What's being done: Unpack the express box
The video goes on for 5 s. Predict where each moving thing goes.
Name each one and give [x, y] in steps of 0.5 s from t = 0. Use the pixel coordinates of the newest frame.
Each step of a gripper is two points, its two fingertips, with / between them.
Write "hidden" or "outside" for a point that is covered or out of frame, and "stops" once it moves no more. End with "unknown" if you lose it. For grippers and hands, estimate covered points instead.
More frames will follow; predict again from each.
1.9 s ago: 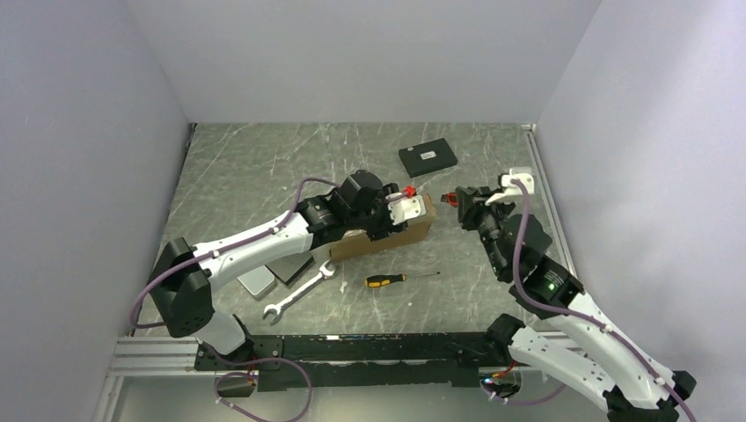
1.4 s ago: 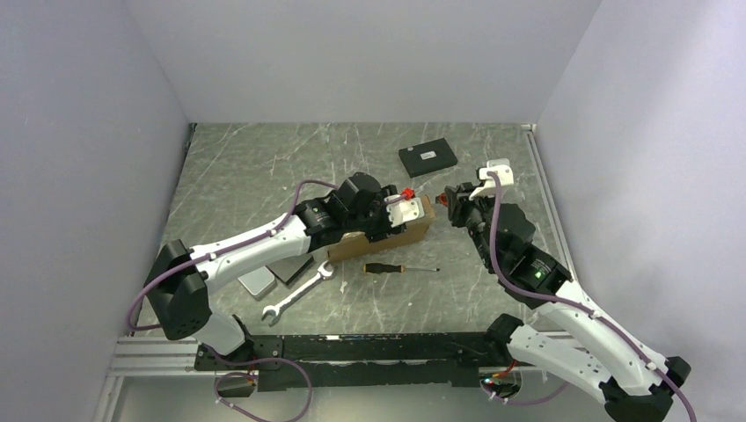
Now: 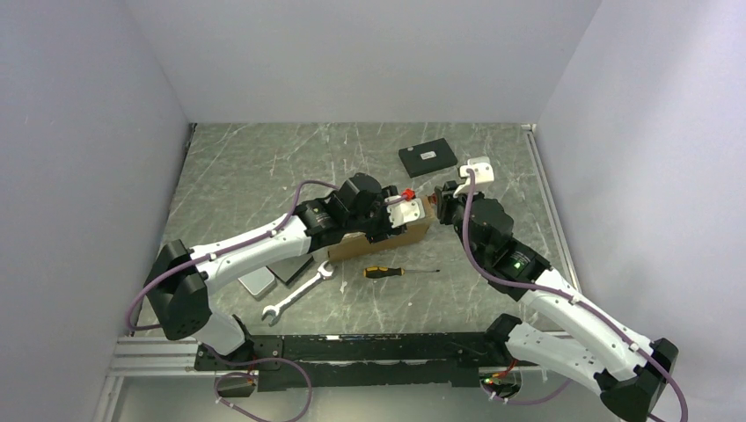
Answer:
red utility knife: [446, 202] [450, 207] [454, 210] [454, 209] [456, 213] [455, 215] [454, 216] [452, 217] [453, 205] [472, 201] [478, 207]
robot's right gripper: [439, 186]/[446, 185] [443, 194]/[449, 193] [447, 195]/[454, 194] [447, 194]/[454, 193] [448, 198]/[454, 197] [446, 201]/[452, 200] [446, 204]/[453, 203] [446, 205]/[452, 204] [445, 192]/[452, 191] [468, 186]/[475, 185] [472, 193]/[479, 193]

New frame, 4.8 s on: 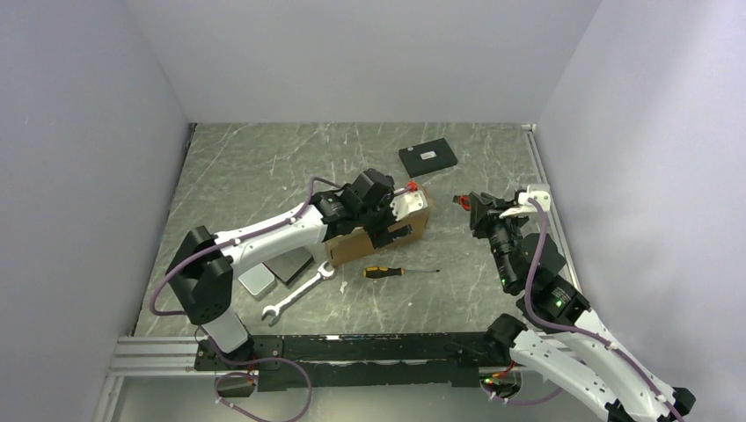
brown cardboard box: [378, 227] [365, 214] [335, 179] [353, 192] [372, 206] [373, 212] [367, 212] [365, 212] [381, 220] [390, 224] [390, 225]
red utility knife: [478, 206] [479, 209] [495, 210] [493, 213] [490, 217] [471, 216] [426, 217] [399, 217] [382, 217] [366, 207] [360, 204]
robot's left gripper: [381, 205]/[393, 236] [374, 201]/[386, 219] [323, 164]/[342, 170] [315, 188]/[324, 173] [360, 218]/[367, 193] [326, 237]/[347, 211] [265, 200]/[291, 182] [297, 180]/[316, 168] [336, 197]/[347, 190] [342, 208]/[352, 202] [340, 208]/[348, 203]
robot's right gripper: [473, 192]/[480, 192] [472, 194]/[479, 194] [494, 195]/[501, 196] [493, 199]/[500, 199] [490, 203]/[497, 204] [473, 200]/[479, 200] [415, 205]/[421, 204] [395, 204]/[400, 202] [379, 211]/[383, 208] [353, 202]/[357, 197] [341, 200]/[345, 195]

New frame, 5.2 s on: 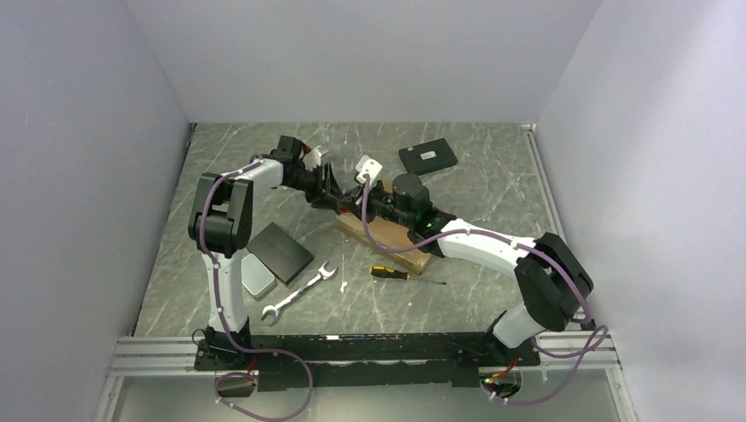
robot's right gripper: [340, 200]/[344, 195] [339, 202]/[342, 197] [339, 200]/[343, 196] [344, 189]/[348, 185] [356, 187]/[360, 183] [355, 193]/[359, 188] [349, 202]/[352, 197] [346, 202]/[350, 197] [343, 200]/[346, 195] stops

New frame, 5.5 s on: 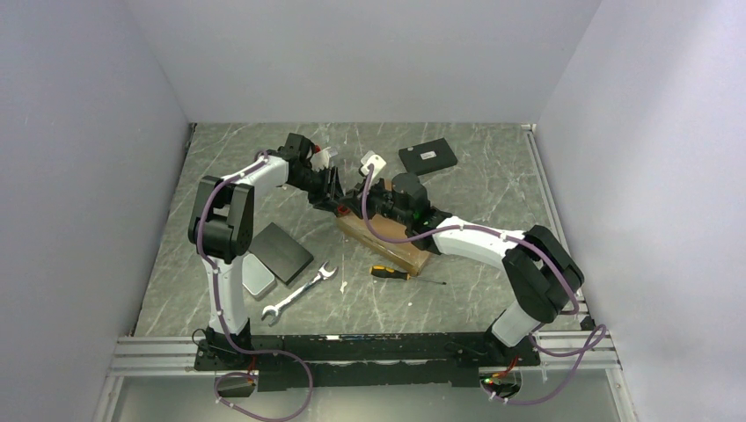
brown cardboard box: [389, 225] [389, 225] [393, 226] [395, 226] [396, 226] [399, 226] [402, 227] [405, 227] [409, 227] [402, 222] [385, 211]
red utility knife: [356, 205] [356, 206] [356, 211] [357, 214] [357, 216] [357, 219] [361, 223] [369, 225] [379, 228] [366, 213] [347, 190]
robot's left gripper: [342, 212]/[350, 209] [342, 212]/[350, 209] [342, 213]/[350, 210] [325, 202]/[335, 194] [337, 220]/[347, 212] [334, 224]/[342, 219] [334, 228]/[344, 223] [334, 228]/[344, 224] [324, 228]/[337, 224] [306, 198]/[319, 190] [310, 199]/[319, 183]
robot's right gripper: [341, 198]/[345, 194] [341, 200]/[345, 196] [343, 206]/[347, 202] [344, 208]/[348, 204] [344, 210]/[348, 205] [344, 212]/[348, 208] [350, 217]/[354, 212] [356, 220]/[360, 215] [368, 223]/[372, 219] [354, 208]/[359, 204] [338, 185]/[343, 182]

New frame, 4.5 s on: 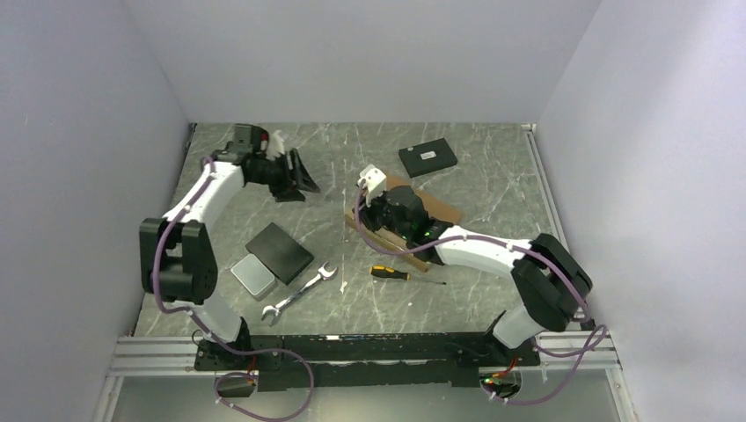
brown cardboard box: [403, 223] [385, 211] [385, 211] [386, 211] stops
red utility knife: [367, 215] [348, 190] [344, 189] hidden hidden hidden hidden hidden hidden hidden hidden
robot's left gripper: [307, 198]/[320, 191] [310, 199]/[319, 183] [333, 195]/[339, 184] [335, 199]/[340, 191] stops
robot's right gripper: [355, 208]/[359, 204] [338, 185]/[343, 182] [337, 184]/[342, 181] [335, 187]/[340, 183] [336, 188]/[340, 185] [344, 196]/[349, 193] [353, 205]/[358, 201] [366, 214]/[371, 211] [380, 227]/[385, 223] [392, 236]/[397, 232] [394, 237]/[399, 234]

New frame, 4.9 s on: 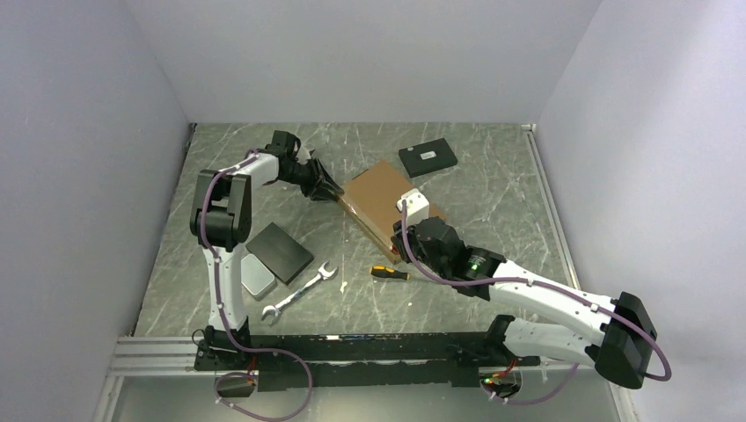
brown cardboard box: [392, 211] [390, 210] [389, 209] [389, 209] [389, 209] [389, 209] [389, 209] [380, 207] stops
red utility knife: hidden hidden [394, 187] hidden hidden hidden [504, 218] hidden [504, 218] stops
robot's left gripper: [337, 199]/[341, 194] [336, 197]/[341, 192] [336, 195]/[340, 190] [336, 195]/[340, 190] [336, 195]/[340, 190] [336, 195]/[340, 190] [335, 194]/[339, 190] [324, 192]/[332, 184] [300, 172]/[322, 162] [236, 109]/[270, 118] [181, 131]/[225, 141]
robot's right gripper: [394, 237]/[399, 234] [384, 229]/[389, 226] [385, 173]/[391, 169] [476, 153]/[483, 154] [498, 204]/[503, 202] [499, 221]/[505, 218] [474, 215]/[494, 208] [441, 166]/[474, 165] [460, 179]/[500, 179] [529, 162]/[574, 167] [557, 163]/[599, 169]

